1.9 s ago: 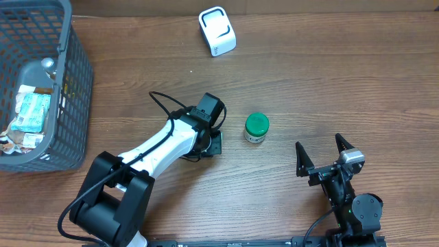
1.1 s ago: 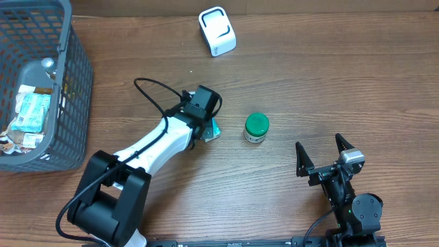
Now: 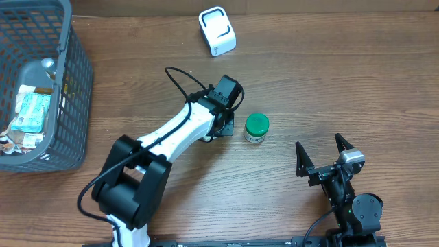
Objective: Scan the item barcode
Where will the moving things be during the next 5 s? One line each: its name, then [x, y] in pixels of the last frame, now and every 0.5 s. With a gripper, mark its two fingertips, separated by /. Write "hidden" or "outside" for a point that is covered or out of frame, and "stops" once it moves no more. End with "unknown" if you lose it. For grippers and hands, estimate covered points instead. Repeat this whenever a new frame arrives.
small teal tissue pack: [209, 130] [209, 130] hidden [204, 133] [204, 133] [204, 133] [204, 133] hidden hidden [223, 126] [235, 122]
robot's left gripper: [217, 128]/[217, 128] [220, 124]/[220, 124] [210, 137]/[210, 137] [206, 128]/[210, 128] [203, 129]/[212, 131] [202, 129]/[211, 132] [203, 129]/[211, 131] [203, 131]/[207, 132] [205, 131]/[205, 131] [222, 124]/[222, 124] [235, 117]/[235, 117]

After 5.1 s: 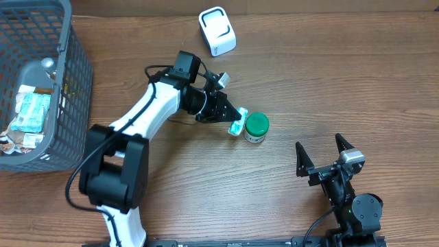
small teal tissue pack: [238, 121] [233, 124] [237, 130] stops
robot's left gripper: [239, 118]/[239, 118] [234, 120]/[234, 120] [237, 126]/[238, 126] [234, 128]/[241, 123] [228, 122]/[238, 117] [201, 121]/[216, 119] [162, 126]/[195, 127] [160, 125]/[193, 127] [162, 125]/[190, 127] [161, 123]/[188, 127] [170, 124]/[170, 124]

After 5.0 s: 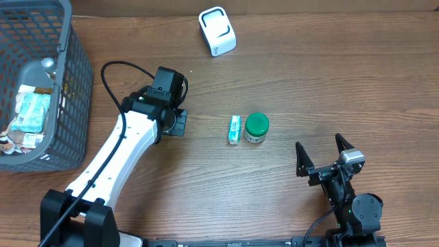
flat teal wipes packet: [31, 113] [31, 113] [31, 113] [31, 113] [31, 113] [31, 113] [31, 113] [32, 113] [32, 113] [29, 97] hidden
brown and cream snack pouch: [26, 120] [26, 120] [26, 120] [26, 120] [26, 120] [26, 120] [26, 120] [26, 120] [26, 120] [29, 105] [9, 78]
robot's left gripper: [170, 124]/[170, 124] [169, 126]/[170, 127] [165, 114]/[165, 114] [104, 36]/[110, 37] outside outside [4, 103]/[39, 105] [25, 111]/[58, 114] [32, 114]/[47, 116] [31, 103]/[39, 103] outside

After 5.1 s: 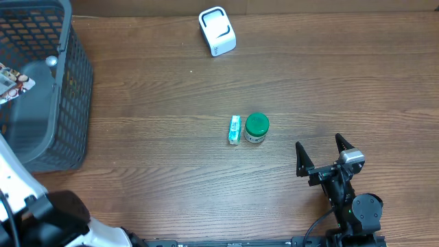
flat teal wipes packet: hidden [21, 38] [115, 84] [152, 112] [164, 129] [163, 132] [163, 134] [161, 132] [160, 132] [161, 132] [164, 131]
brown and cream snack pouch: [3, 72] [58, 63] [129, 104] [159, 131] [165, 144] [163, 144] [159, 144] stops
robot's left gripper: outside [32, 50]/[42, 47] [117, 87]/[125, 86] [158, 115]/[164, 115] [160, 132]/[166, 133] [158, 129]/[164, 130] [151, 131]/[169, 134] [151, 127]/[175, 130] [139, 121]/[157, 117] [148, 130]/[162, 129] [156, 132]/[157, 132]

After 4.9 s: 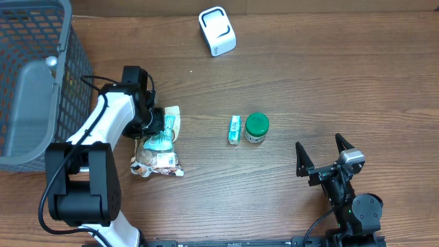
flat teal wipes packet: [161, 132] [175, 128] [183, 126] [187, 127] [191, 128] [193, 128] [205, 130] stops
robot's left gripper: [157, 132]/[157, 132] [168, 121]/[169, 121] [190, 129]/[191, 129] [184, 129]/[185, 128] [177, 118]/[183, 117] [187, 126]/[192, 125] [196, 130]/[202, 130] [191, 125]/[196, 125] [197, 114]/[203, 114] [196, 126]/[203, 126] [203, 129]/[208, 128]

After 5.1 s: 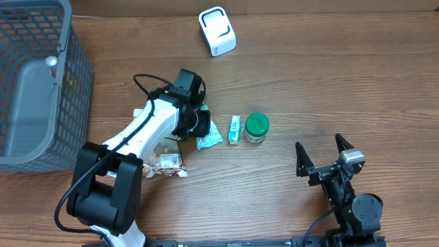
flat teal wipes packet: [206, 128] [203, 130] [201, 133] [200, 137] [198, 141] [198, 141] [198, 140] [204, 141] stops
robot's left gripper: [201, 133]/[206, 133] [193, 138]/[202, 139] [198, 130]/[205, 130] [197, 144]/[205, 144] [192, 155]/[205, 155] [196, 139]/[200, 139] [196, 139]/[199, 139] [204, 140]/[208, 140] [188, 99]/[199, 100] [124, 73]/[147, 73] [53, 50]/[99, 45]

